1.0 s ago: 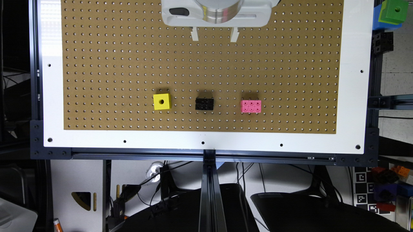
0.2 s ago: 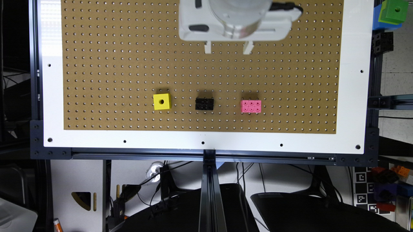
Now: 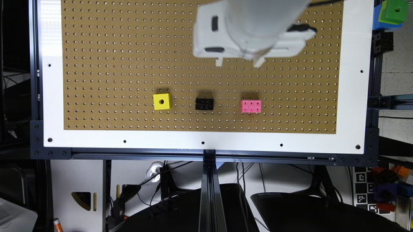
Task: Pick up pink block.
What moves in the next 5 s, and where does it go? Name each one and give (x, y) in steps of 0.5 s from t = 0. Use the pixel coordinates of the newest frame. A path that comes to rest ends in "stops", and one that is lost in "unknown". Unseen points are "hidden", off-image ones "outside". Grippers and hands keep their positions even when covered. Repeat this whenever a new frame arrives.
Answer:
gripper: (238, 62) (256, 83) (259, 88) (257, 94) (252, 94) (248, 96) (252, 104) (252, 105) (255, 105) (255, 105) (259, 104)

